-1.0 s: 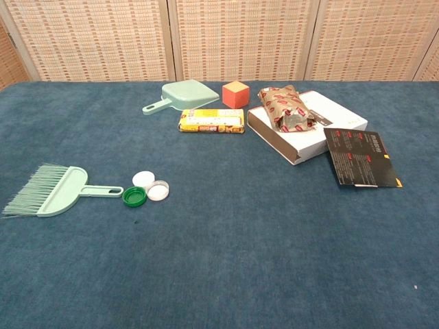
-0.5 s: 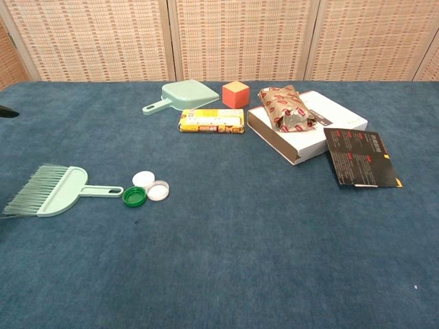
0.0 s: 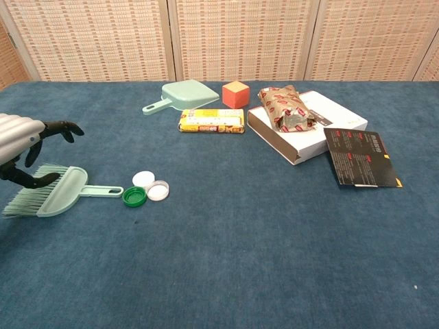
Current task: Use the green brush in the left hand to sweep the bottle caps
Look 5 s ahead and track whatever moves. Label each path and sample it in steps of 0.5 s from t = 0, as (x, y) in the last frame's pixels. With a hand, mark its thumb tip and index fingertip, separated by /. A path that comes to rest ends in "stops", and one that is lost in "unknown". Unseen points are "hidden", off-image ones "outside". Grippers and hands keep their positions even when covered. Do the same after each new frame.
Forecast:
green hand brush: (58, 191) (58, 191) (58, 191) (57, 191) (61, 184) (88, 161) (121, 164) (160, 177) (199, 185) (146, 163) (66, 172)
green bottle cap: (134, 197) (134, 197) (134, 197) (134, 197) (134, 197) (134, 197) (137, 197) (157, 205) (194, 225) stops
white bottle cap: (143, 180) (143, 180) (143, 180) (143, 180) (143, 180) (143, 180) (146, 181) (167, 183) (212, 188) (215, 188) (215, 188)
white bottle cap: (157, 191) (157, 191) (157, 191) (157, 191) (157, 191) (157, 191) (160, 191) (176, 195) (202, 205) (206, 207) (206, 207)
left robot hand: (59, 175)/(83, 134) (79, 194)/(102, 158) (85, 199)/(104, 174) (87, 197)/(100, 181) (90, 182)/(98, 167) (106, 145)/(110, 132) (134, 145)/(137, 136) (176, 162)/(179, 151) (219, 171)/(223, 158) (166, 158)/(173, 143) (92, 176)/(110, 146)

